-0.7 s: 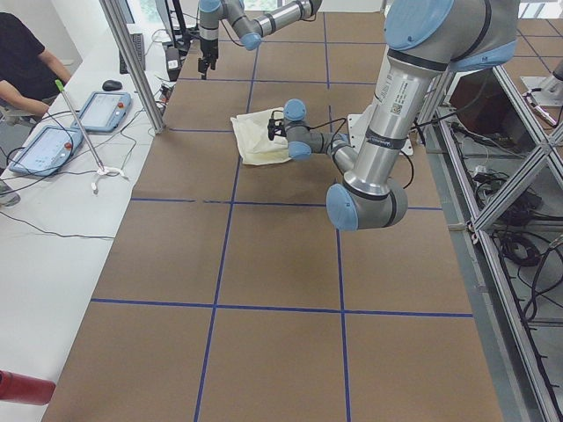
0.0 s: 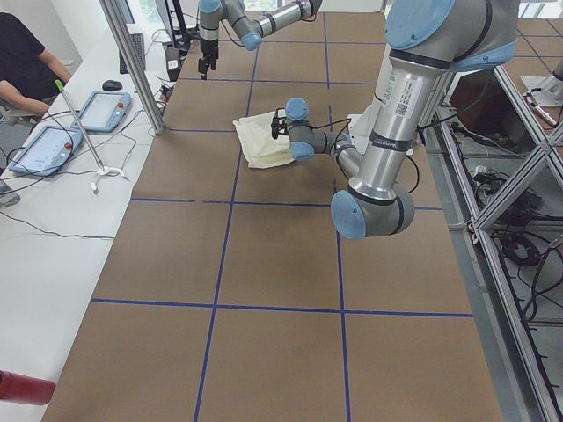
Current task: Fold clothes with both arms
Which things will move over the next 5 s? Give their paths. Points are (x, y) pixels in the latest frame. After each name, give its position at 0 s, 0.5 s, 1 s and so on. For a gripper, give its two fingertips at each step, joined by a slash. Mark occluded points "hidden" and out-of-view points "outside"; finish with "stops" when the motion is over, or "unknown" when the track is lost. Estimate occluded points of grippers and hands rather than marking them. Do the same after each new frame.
robot's left gripper: (298, 152)/(299, 133) (299, 156)/(300, 137) (304, 156)/(305, 137) (299, 158)/(302, 138) (259, 176)/(266, 156) (218, 207)/(232, 188) (201, 267)/(223, 246) (214, 302)/(237, 280) (221, 309)/(237, 281) (233, 305)/(244, 275) (245, 303)/(254, 273)
robot's right gripper: (206, 80)/(214, 71) (206, 80)/(214, 71) (206, 80)/(214, 71) (213, 75)/(220, 67) (229, 56)/(233, 47) (250, 32)/(251, 24) (272, 14)/(271, 8) (283, 10)/(282, 4) (286, 10)/(286, 4) stops

